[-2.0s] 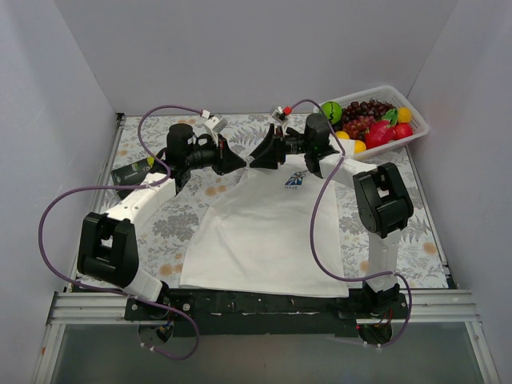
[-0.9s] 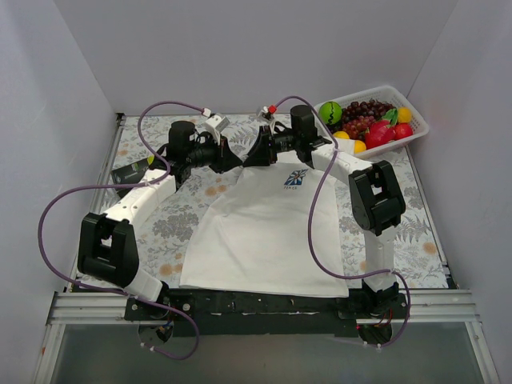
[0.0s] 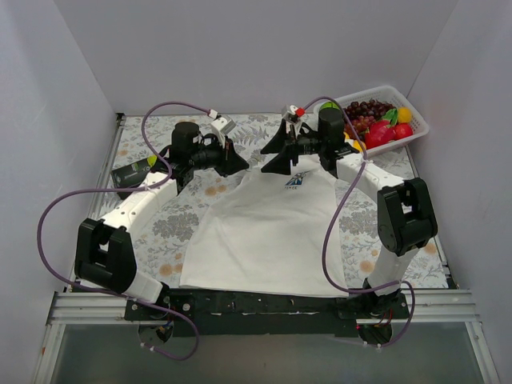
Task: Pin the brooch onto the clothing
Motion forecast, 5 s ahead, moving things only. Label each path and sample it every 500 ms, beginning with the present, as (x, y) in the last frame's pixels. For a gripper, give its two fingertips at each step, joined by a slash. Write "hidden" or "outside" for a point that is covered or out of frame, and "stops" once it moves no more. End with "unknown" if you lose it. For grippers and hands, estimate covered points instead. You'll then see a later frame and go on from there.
robot's left gripper: (249, 164)/(250, 165) (250, 165)/(251, 166) (250, 165)/(251, 166) (250, 164)/(251, 164) (247, 162)/(248, 163) (245, 159)/(246, 160) (247, 161)/(248, 162) (246, 162)/(247, 163) (245, 168)/(246, 169) (245, 168)/(246, 168) (239, 159)/(240, 160)
robot's right gripper: (260, 169)/(259, 153) (260, 167)/(258, 157) (254, 167)/(253, 163) (252, 166)/(252, 164) (249, 164)/(248, 163) (246, 161)/(246, 160) (247, 163)/(248, 162) (247, 164)/(248, 164) (248, 169)/(248, 168) (246, 166)/(251, 161) (258, 157)/(269, 146)

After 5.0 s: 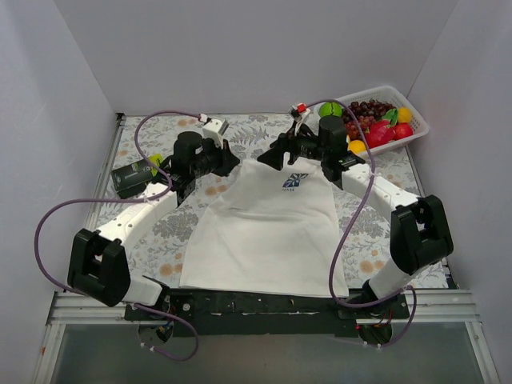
white T-shirt with daisy print: (268, 228) (257, 214) (252, 206) (252, 204) (252, 204) (252, 204) (252, 204) (250, 205) (257, 204) stops
robot's left gripper: (238, 159)/(239, 160) (209, 141)/(210, 141) (204, 129)/(215, 127) (190, 136)/(215, 129) (178, 192)/(201, 177) (166, 245)/(189, 224) (166, 258)/(187, 235) (169, 258)/(190, 235) (174, 265)/(194, 244) (189, 270)/(205, 256) (194, 275)/(203, 267)
robot's right gripper: (258, 157)/(269, 146) (270, 193)/(285, 186) (272, 188)/(290, 183) (284, 168)/(305, 162) (309, 216)/(332, 215) (320, 245)/(341, 249) (316, 251)/(327, 253) (319, 257)/(319, 257) (334, 234)/(334, 234) stops

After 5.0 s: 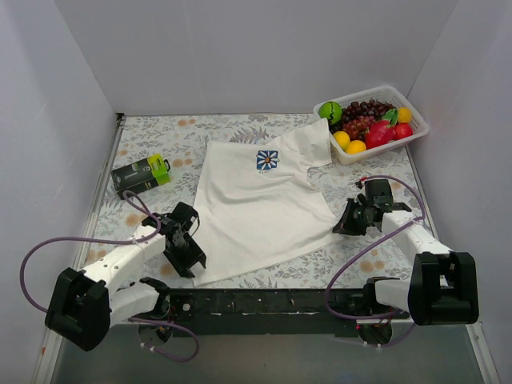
white T-shirt with daisy print: (259, 204) (259, 204) (260, 203) (261, 195) (264, 157) (262, 146) (260, 167) (262, 164) (265, 130) (258, 124) (258, 171)
robot's left gripper: (194, 274)/(203, 267) (192, 282)/(204, 273) (200, 281)/(203, 278) (214, 245)/(215, 245) (217, 137)/(218, 136) (186, 57)/(187, 56) (131, 50)/(133, 49) (182, 50)/(183, 49) (165, 28)/(167, 27) (116, 47)/(118, 46) (153, 52)/(155, 51)
robot's right gripper: (334, 230)/(334, 230) (333, 230)/(333, 230) (331, 230)/(331, 230) (330, 221)/(330, 221) (329, 148)/(329, 148) (347, 69)/(347, 69) (375, 70)/(375, 70) (359, 58)/(359, 58) (362, 41)/(362, 41) (392, 62)/(392, 62) (370, 66)/(370, 66)

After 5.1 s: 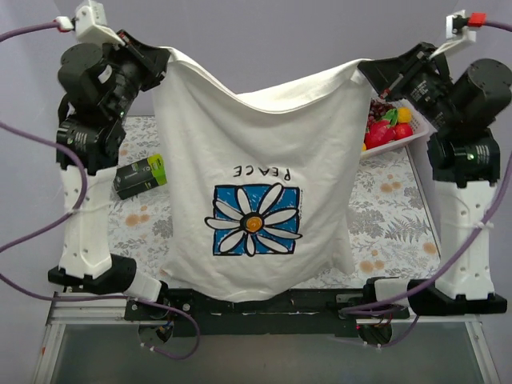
white T-shirt with daisy print: (258, 181) (252, 101) (250, 89) (252, 156) (251, 182) (251, 193) (250, 204) stops
small round brooch: hidden hidden hidden (224, 144) (224, 146) (223, 155) stops
robot's left gripper: (164, 49)/(166, 48) (145, 20)/(146, 19) (145, 67)/(146, 66) (175, 183)/(176, 182) (176, 215)/(177, 214) (173, 238)/(174, 237) (162, 256)/(176, 239) (159, 244)/(180, 220) (168, 187)/(187, 170) (177, 173)/(181, 170) (164, 172)/(168, 170)
robot's right gripper: (361, 62)/(361, 62) (348, 24)/(348, 24) (350, 75)/(350, 75) (327, 210)/(327, 210) (327, 244)/(327, 244) (330, 258)/(330, 258) (322, 263)/(338, 269) (323, 245)/(343, 250) (309, 212)/(330, 212) (296, 190)/(318, 189) (294, 189)/(315, 189)

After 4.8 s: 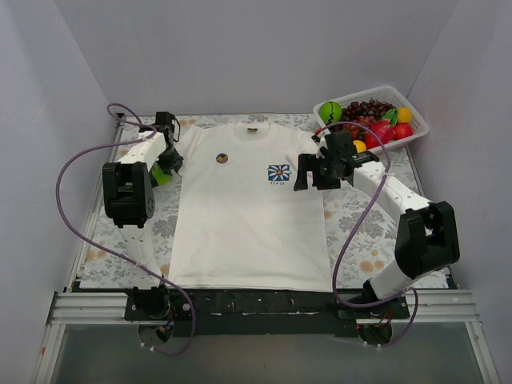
black and green box: (141, 176) (121, 178) (118, 179) stops
robot's left gripper: (170, 175)/(175, 172) (150, 173)/(155, 170) (157, 155)/(163, 151) (184, 150)/(185, 150) (175, 154)/(175, 154) (160, 161)/(161, 161) (202, 149)/(203, 148) (224, 183)/(225, 183) stops
robot's right gripper: (294, 188)/(316, 188) (292, 188)/(313, 188) (288, 180)/(309, 179) (282, 188)/(303, 187) (284, 188)/(304, 187) (284, 187)/(304, 187) (283, 172)/(304, 171) (282, 156)/(301, 154) (291, 158)/(311, 155) (297, 159)/(315, 156) (310, 155)/(311, 155)

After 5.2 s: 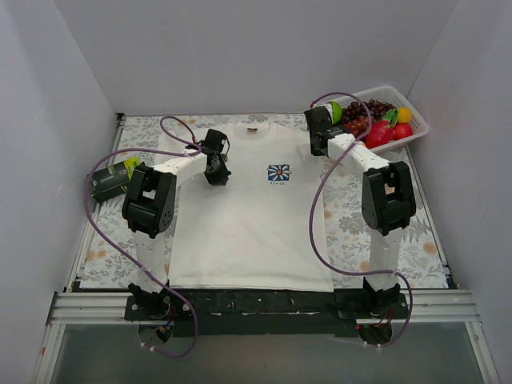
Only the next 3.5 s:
robot's left gripper: (223, 184)/(223, 183) (222, 184)/(223, 183) (222, 182)/(225, 181) (203, 147)/(225, 134) (187, 153)/(206, 139) (185, 151)/(203, 137) (187, 133)/(206, 117) (184, 145)/(204, 134)
robot's right gripper: (322, 151)/(324, 151) (334, 182)/(347, 183) (319, 161)/(343, 163) (283, 154)/(304, 151) (280, 151)/(301, 149) (278, 148)/(298, 146) (284, 122)/(308, 118) (302, 154)/(326, 149)

